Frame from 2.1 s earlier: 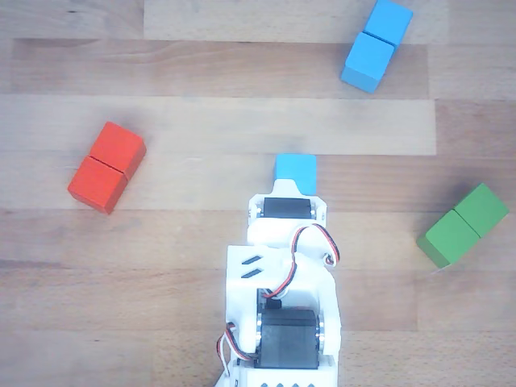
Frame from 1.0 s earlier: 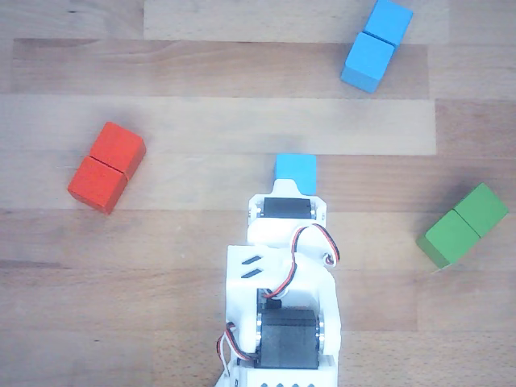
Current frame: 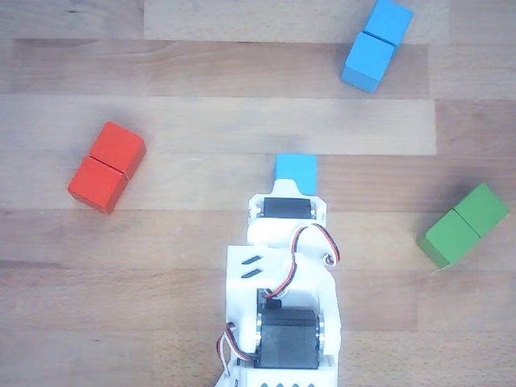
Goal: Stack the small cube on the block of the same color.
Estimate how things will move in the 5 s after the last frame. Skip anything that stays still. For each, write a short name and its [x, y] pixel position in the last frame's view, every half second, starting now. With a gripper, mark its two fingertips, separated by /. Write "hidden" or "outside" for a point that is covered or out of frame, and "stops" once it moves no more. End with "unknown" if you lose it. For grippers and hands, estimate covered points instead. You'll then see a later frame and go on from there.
white robot gripper: [284, 193]/[284, 202] [284, 193]/[284, 202] [284, 193]/[284, 202] [284, 197]/[284, 205] [286, 197]/[286, 205] [288, 182]/[288, 191] [287, 184]/[287, 206] [287, 154]/[287, 210] [286, 150]/[286, 202] [287, 158]/[287, 199] [288, 149]/[288, 186]

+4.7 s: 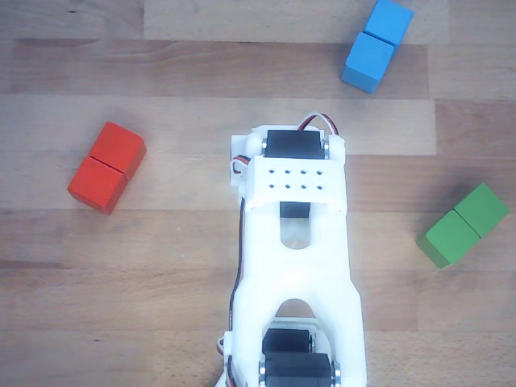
white robot gripper: [287, 161]/[287, 198] [289, 141]/[289, 178] [292, 111]/[292, 148] [350, 59]/[344, 96] [390, 23]/[381, 60] [385, 23]/[377, 60] [379, 22]/[371, 59] [375, 21]/[367, 58] [376, 17]/[367, 59] [378, 7]/[367, 60] [378, 2]/[366, 60]

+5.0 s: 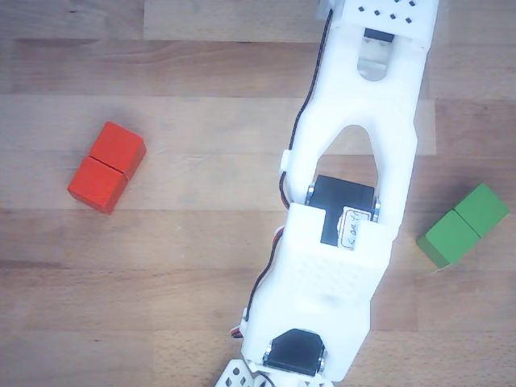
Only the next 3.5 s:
white robot gripper: [378, 2]/[366, 60] [464, 35]/[437, 89] [421, 62]/[401, 112] [336, 144]/[328, 175] [284, 193]/[283, 206] [280, 194]/[279, 203] stops

